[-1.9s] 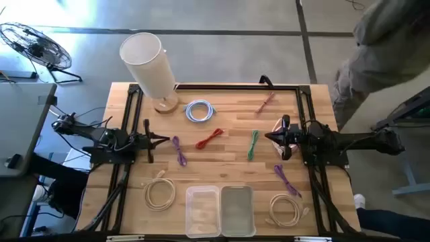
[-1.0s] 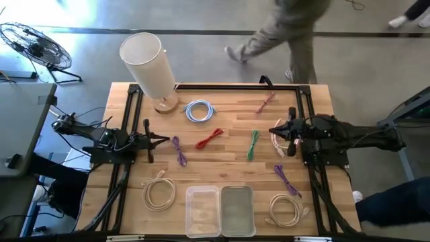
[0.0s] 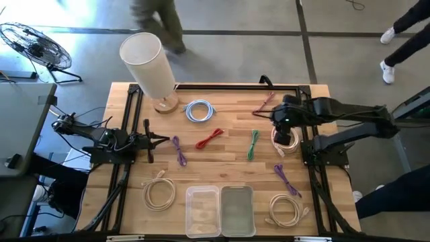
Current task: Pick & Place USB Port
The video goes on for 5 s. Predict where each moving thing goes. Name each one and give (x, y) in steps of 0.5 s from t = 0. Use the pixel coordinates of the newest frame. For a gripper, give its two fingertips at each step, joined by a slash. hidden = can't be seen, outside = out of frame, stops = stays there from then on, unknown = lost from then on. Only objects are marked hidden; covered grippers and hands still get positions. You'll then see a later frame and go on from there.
green cable bundle: (253, 145) (253, 145) (253, 145) (253, 145) (253, 145) (253, 145) (253, 145) hidden hidden (245, 142) (239, 137)
robot's left gripper: (170, 139)/(170, 139) (170, 139)/(170, 139) (170, 139)/(170, 139) (170, 139)/(170, 139) (170, 139)/(170, 139) (170, 139)/(170, 139) (170, 139)/(170, 139) (170, 139)/(170, 139) (168, 134)/(168, 134) (160, 130)/(160, 130) (152, 138)/(152, 138)
robot's right gripper: (272, 125)/(274, 118) (270, 137)/(264, 128) (263, 144)/(257, 138) (257, 146)/(249, 142) (256, 148)/(248, 145) (256, 146)/(249, 142) (259, 149)/(251, 146) (254, 146)/(253, 146) (252, 142)/(251, 141) (242, 146)/(242, 145) (235, 133)/(235, 132)

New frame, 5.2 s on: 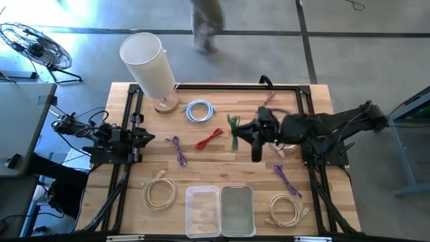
green cable bundle: (234, 132) (227, 164) (232, 199) (241, 207) (240, 211) (238, 212) (234, 211) stops
robot's left gripper: (155, 137)/(155, 137) (160, 137)/(160, 137) (162, 140)/(162, 140) (162, 142)/(162, 142) (163, 142)/(163, 142) (163, 143)/(163, 143) stops
robot's right gripper: (231, 132)/(231, 132) (225, 162)/(225, 161) (229, 200)/(230, 199) (243, 205)/(243, 205) (238, 212)/(239, 211) (234, 210)/(240, 207) (238, 208)/(244, 201) (272, 209)/(273, 199) (274, 206)/(269, 197) (278, 209)/(274, 200) (275, 208)/(273, 199)

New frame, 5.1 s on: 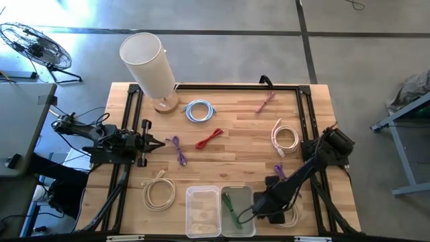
coiled white cable: (284, 211) (275, 209) (263, 200) (247, 183) (229, 161) (217, 141) (208, 122) (204, 115) (203, 114) (200, 114) (197, 114)
robot's left gripper: (165, 145)/(165, 145) (165, 145)/(165, 145) (163, 147)/(163, 147) (148, 126)/(148, 133) (169, 129)/(168, 141) (179, 124)/(179, 136) (185, 128)/(185, 139) (192, 122)/(194, 133) (195, 122)/(197, 133) (199, 124)/(200, 129) (194, 125)/(194, 127)
robot's right gripper: (274, 207)/(274, 198) (273, 199)/(273, 198) (274, 189)/(274, 188) (252, 166)/(252, 165) (230, 142)/(230, 141) (214, 123)/(214, 123) (215, 103)/(215, 103) (214, 97)/(215, 96) (212, 98)/(213, 97) (211, 99)/(211, 98) (208, 111)/(212, 104)

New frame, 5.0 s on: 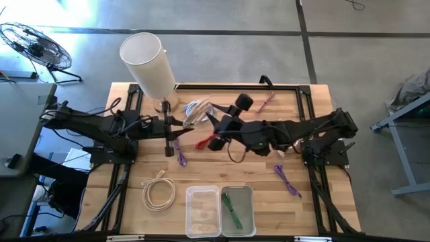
coiled white cable: (197, 114) (185, 134) (181, 153) (191, 170) (206, 188) (209, 201) (205, 207) (205, 208) (203, 210) (200, 210) (200, 213)
robot's left gripper: (194, 125)/(194, 127) (172, 151)/(171, 153) (173, 167)/(172, 169) (182, 178)/(181, 181) (209, 200)/(209, 202) (208, 213)/(208, 215) (206, 216)/(207, 218) (206, 214)/(206, 216) (205, 219)/(205, 220) (204, 220)/(207, 224) (207, 216)/(210, 221)
robot's right gripper: (208, 111)/(212, 104) (220, 136)/(226, 121) (222, 159)/(225, 145) (246, 154)/(248, 140) (261, 157)/(261, 143) (264, 164)/(263, 151) (267, 170)/(265, 156) (272, 176)/(270, 162) (273, 178)/(271, 164) (273, 176)/(271, 162) (270, 179)/(269, 165)

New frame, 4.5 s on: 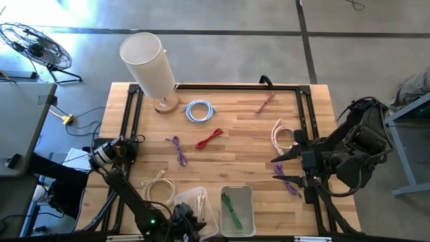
robot's left gripper: (204, 220)/(207, 224) (207, 216)/(210, 221) (205, 217)/(208, 222) (202, 204)/(203, 211) (191, 162)/(192, 169) (188, 128)/(189, 134) (189, 112)/(190, 119) (196, 118)/(197, 126) (206, 129)/(208, 136) (205, 131)/(208, 138) (205, 132)/(208, 139)
robot's right gripper: (273, 176)/(271, 162) (270, 179)/(269, 165) (270, 180)/(268, 166) (272, 182)/(270, 169) (271, 172)/(271, 158) (270, 161)/(272, 147) (267, 151)/(270, 138) (265, 147)/(269, 134) (264, 145)/(268, 132) (263, 148)/(267, 136) (263, 149)/(267, 136)

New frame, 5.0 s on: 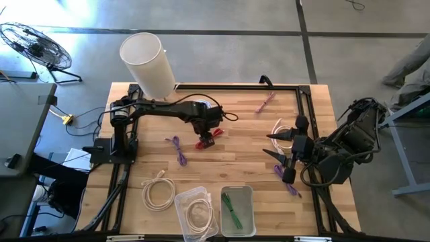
red cable bundle: (210, 138) (210, 138) (210, 138) (209, 139) (209, 144) (212, 148) (218, 141) (222, 144) (220, 146) (220, 134) (223, 133)
robot's left gripper: (205, 132)/(208, 139) (206, 133)/(208, 140) (206, 134)/(208, 141) (204, 140)/(205, 147) (203, 147)/(203, 147) (205, 152)/(205, 153) (214, 143)/(215, 144) (218, 154)/(218, 155) (220, 142)/(220, 143) (219, 135)/(218, 136) (224, 133)/(223, 134)
robot's right gripper: (263, 149)/(267, 136) (263, 149)/(267, 136) (263, 150)/(266, 137) (263, 150)/(266, 138) (263, 154)/(265, 142) (262, 161)/(263, 149) (255, 162)/(257, 150) (239, 148)/(240, 134) (229, 140)/(231, 126) (230, 136)/(232, 122) (227, 139)/(227, 125)

